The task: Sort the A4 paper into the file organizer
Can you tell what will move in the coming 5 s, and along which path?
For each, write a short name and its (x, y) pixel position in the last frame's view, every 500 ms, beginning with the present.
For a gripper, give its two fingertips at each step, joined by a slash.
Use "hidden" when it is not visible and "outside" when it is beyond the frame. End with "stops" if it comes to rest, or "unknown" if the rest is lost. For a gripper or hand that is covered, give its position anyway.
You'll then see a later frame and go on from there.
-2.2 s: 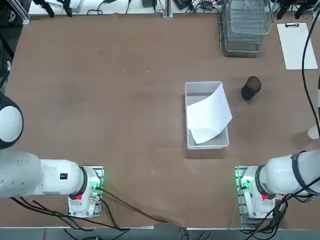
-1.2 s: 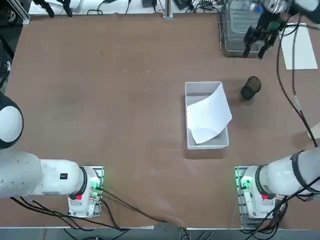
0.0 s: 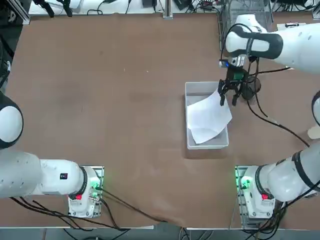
white A4 paper sheet: (208, 116) (208, 116) (208, 116) (208, 116) (208, 115) (212, 108) (224, 78) (240, 36) (250, 10) (253, 1) (254, 2)
right gripper: (222, 106)/(234, 106) (223, 108)/(233, 108) (223, 111)/(232, 111) (224, 113)/(230, 113) (226, 113)/(228, 112) (230, 103)/(232, 103) (242, 72)/(244, 72) (258, 32)/(260, 32) (265, 13)/(267, 13) outside outside

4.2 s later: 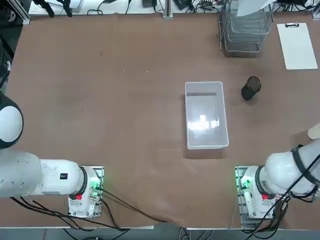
white A4 paper sheet: (253, 1) (253, 1) (254, 2) (254, 2) (251, 2) (248, 2) (246, 2) (246, 4) (247, 5) (248, 7) (249, 10)
right gripper: outside outside outside outside outside outside (247, 8)/(247, 11) (245, 11)/(245, 15) (244, 9)/(245, 19) (243, 5)/(246, 20) (248, 3)/(254, 18)

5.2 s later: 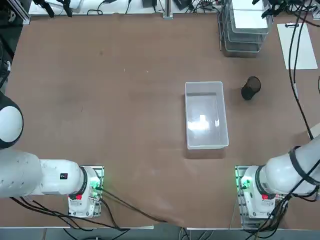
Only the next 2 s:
right gripper: (253, 4)/(262, 17) (263, 8)/(278, 14) (277, 8)/(295, 10) (280, 11)/(300, 11) (279, 15)/(299, 14)

